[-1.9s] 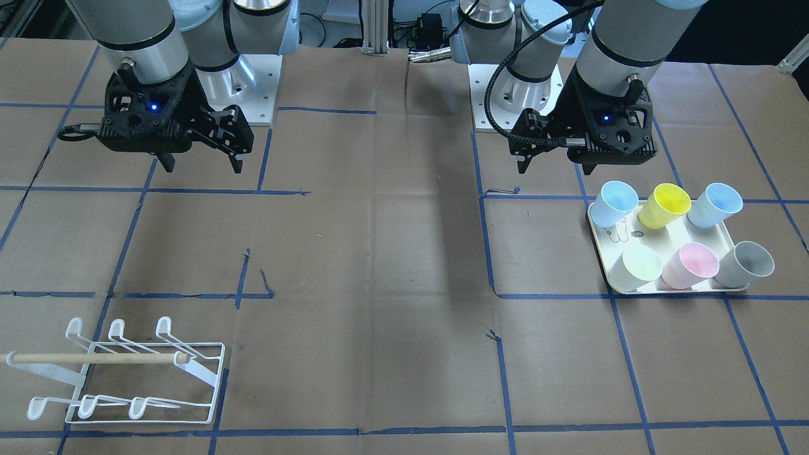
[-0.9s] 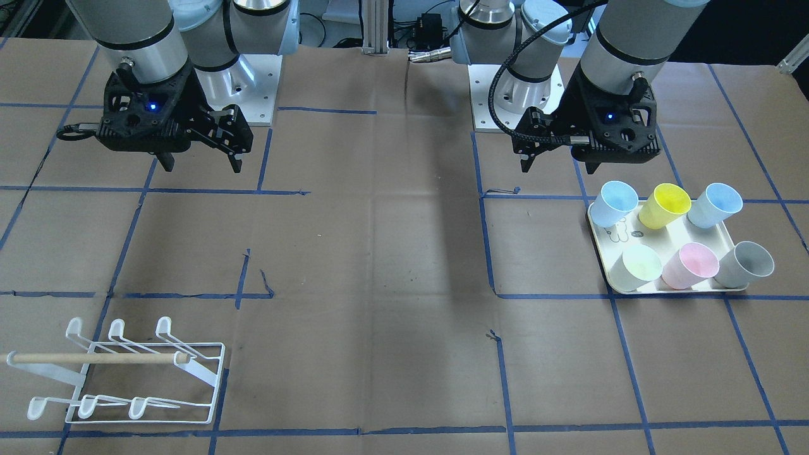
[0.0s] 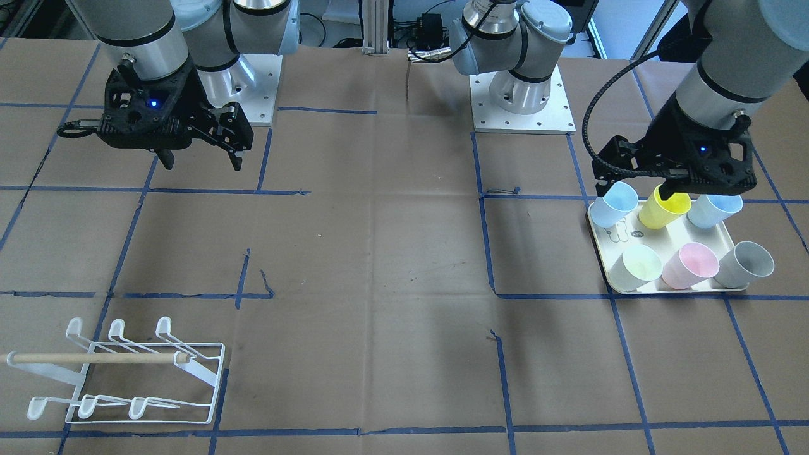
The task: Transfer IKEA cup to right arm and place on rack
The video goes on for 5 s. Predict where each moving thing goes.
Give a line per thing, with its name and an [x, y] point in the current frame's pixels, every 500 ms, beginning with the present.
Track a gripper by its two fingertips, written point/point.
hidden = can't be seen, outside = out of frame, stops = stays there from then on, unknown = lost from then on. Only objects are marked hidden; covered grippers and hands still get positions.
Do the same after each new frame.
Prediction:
white plastic cup: [635, 267] [635, 267] [635, 267] [635, 267] [635, 267] [635, 267] [635, 266] [647, 261] [658, 255] [670, 250] [684, 252]
robot's left gripper: [658, 194]/[601, 191] [705, 214]/[650, 211] [694, 232]/[643, 230] [662, 249]/[615, 246] [644, 265]/[600, 263] [643, 260]/[600, 260] [649, 259]/[608, 259] [638, 262]/[616, 262] [630, 262]/[629, 262] [662, 234]/[660, 234] [680, 228]/[678, 228]
robot's right gripper: [237, 165]/[176, 164] [234, 160]/[173, 159] [237, 158]/[175, 157] [239, 166]/[179, 166] [238, 169]/[178, 168] [240, 190]/[179, 190] [257, 213]/[196, 228] [274, 211]/[226, 231] [268, 188]/[247, 214] [277, 153]/[278, 186] [283, 132]/[287, 170]

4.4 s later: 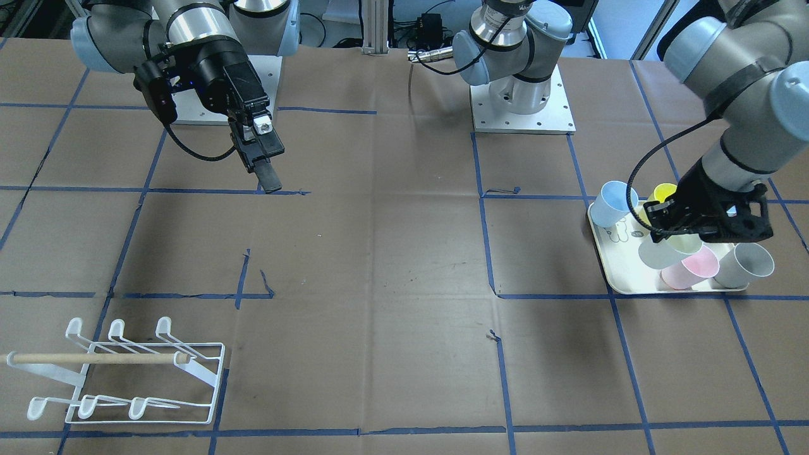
white plastic cup: [669, 250] [682, 252] [662, 254] [610, 256] [558, 259] [505, 240] [448, 232] [396, 230] [376, 224] [355, 217] [351, 215]
robot's left gripper: [657, 237]/[656, 237] [681, 226]/[679, 226] [658, 259]/[656, 259] [618, 266]/[616, 265] [555, 233]/[554, 232] [488, 206]/[486, 204] [438, 201]/[437, 199] [394, 205]/[393, 204] [366, 211]/[365, 209] [356, 195]/[355, 194] [351, 188]/[350, 186]
robot's right gripper: [275, 155]/[275, 188] [283, 135]/[288, 171] [282, 129]/[286, 169] [282, 131]/[286, 170] [281, 128]/[286, 168] [282, 132]/[286, 171] [283, 138]/[287, 175] [284, 168]/[295, 187] [286, 181]/[302, 192] [292, 191]/[302, 201] [309, 205]/[317, 208]

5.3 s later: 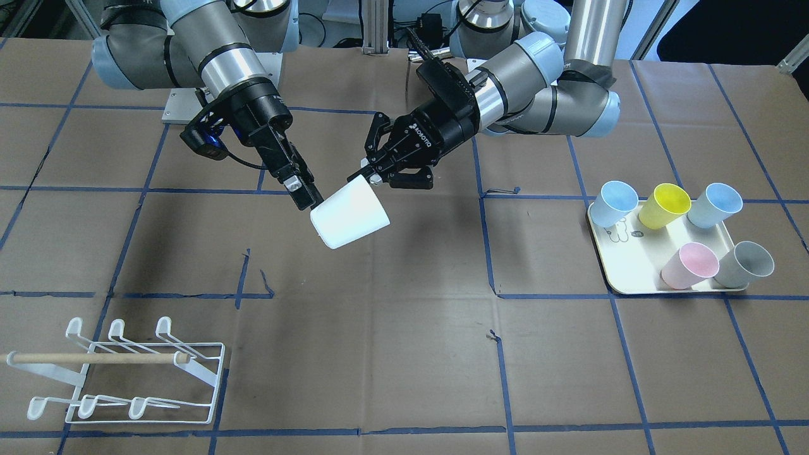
white plastic cup: [350, 214] [350, 214] [350, 215] [350, 215] [350, 215] [351, 215] [351, 215] [352, 215] [350, 216] [346, 217] [302, 234]
robot's left gripper: [351, 187]/[350, 186] [351, 188]/[350, 186] [351, 188]/[350, 186] [352, 188]/[351, 187] [352, 188]/[351, 187] [352, 188]/[351, 187] [353, 189]/[352, 187] [354, 191]/[352, 188] [368, 204]/[351, 183] [406, 221]/[368, 179] [500, 246]/[448, 203]
robot's right gripper: [308, 206]/[319, 207] [316, 204]/[326, 206] [325, 208]/[333, 208] [335, 216]/[341, 214] [337, 226]/[343, 223] [338, 229]/[344, 225] [341, 230]/[346, 226] [344, 230]/[347, 227] [344, 230]/[347, 227] [344, 229]/[347, 227] [310, 241]/[309, 246]

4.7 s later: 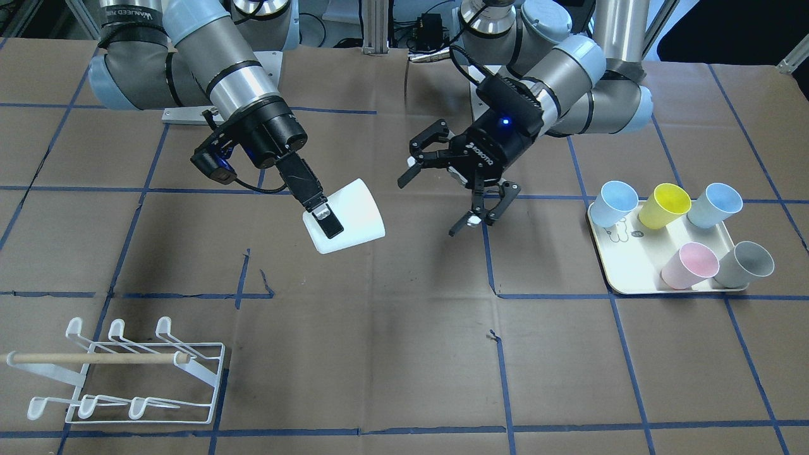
white plastic cup: [344, 217] [263, 249] [182, 281] [121, 316] [102, 357] [82, 398] [91, 410] [114, 408] [138, 406] [146, 405] [154, 403]
robot's left gripper: [444, 232]/[398, 187] [546, 262]/[491, 220] [601, 306]/[544, 276] [584, 308]/[526, 295] [593, 232]/[533, 226] [595, 156]/[535, 150] [626, 157]/[569, 154] [673, 153]/[622, 150] [672, 161]/[625, 157] [650, 174]/[606, 171] [627, 188]/[587, 186]
robot's right gripper: [337, 231]/[339, 231] [276, 254]/[268, 262] [173, 289]/[150, 296] [103, 333]/[62, 336] [81, 369]/[25, 373] [86, 405]/[30, 409] [105, 423]/[51, 428] [125, 421]/[75, 425] [150, 412]/[103, 417] [167, 402]/[103, 409] [144, 397]/[75, 404]

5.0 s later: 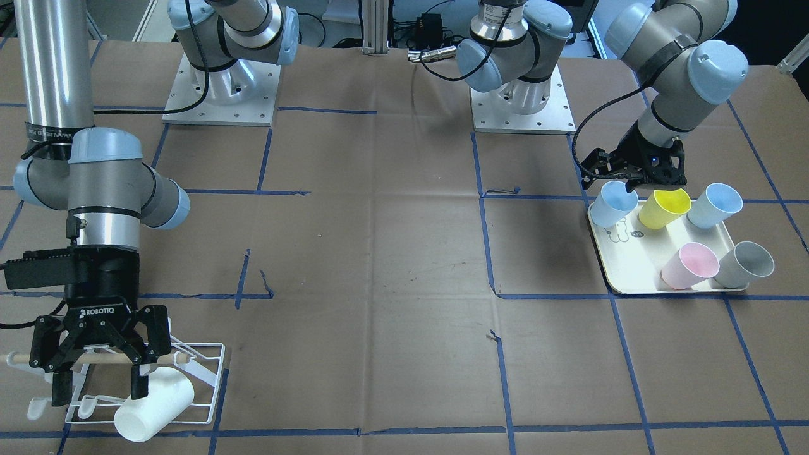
light blue plastic cup: [613, 203] [614, 204] [615, 204] [616, 205] [638, 208] [676, 203] [687, 211] [645, 241] [603, 271] [559, 269] [493, 252]
robot's left gripper: [626, 189]/[586, 186] [614, 192]/[575, 190] [615, 192]/[579, 191] [608, 193]/[595, 192] [622, 196]/[621, 196] [660, 188]/[659, 188] [685, 193]/[683, 193] [665, 240]/[664, 239] [610, 253]/[609, 251] [525, 227]/[523, 225] [487, 223]/[486, 222]
robot's right gripper: [141, 395]/[72, 402] [114, 350]/[32, 359] [141, 283]/[62, 294] [214, 246]/[163, 264] [255, 223]/[238, 244] [256, 220]/[258, 238] [256, 221]/[259, 239] [258, 223]/[260, 239] [258, 225]/[260, 239] [258, 229]/[261, 243] [267, 225]/[269, 237]

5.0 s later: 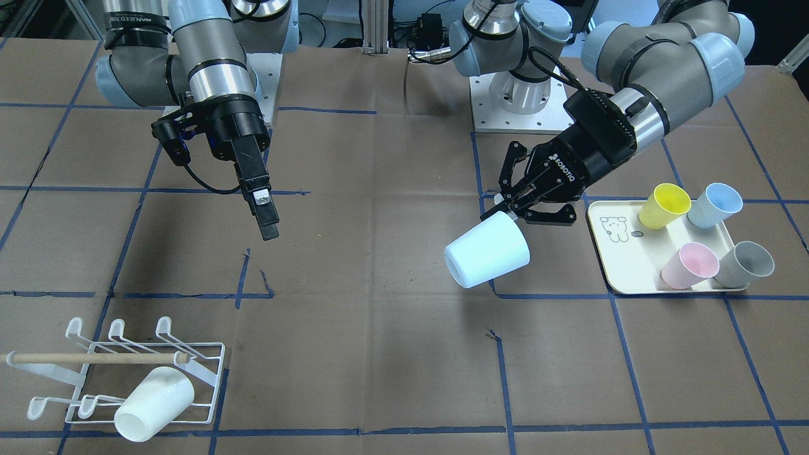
light blue plastic cup: [487, 250] [463, 242] [439, 231] [411, 211] [409, 209] [405, 206] stops
robot's left gripper: [483, 224]/[482, 222] [454, 219]/[453, 218] [419, 199]/[418, 197] [410, 190]/[409, 188] [409, 188]/[408, 187] [403, 184]/[402, 183] stops
robot's right gripper: [269, 224]/[271, 236] [300, 209]/[309, 220] [310, 208]/[320, 217] [327, 200]/[335, 209] [347, 191]/[352, 202] [361, 193]/[362, 204] [370, 202]/[370, 211] [381, 210]/[379, 218] [382, 211]/[380, 219] [384, 215]/[382, 221] [387, 217]/[385, 222]

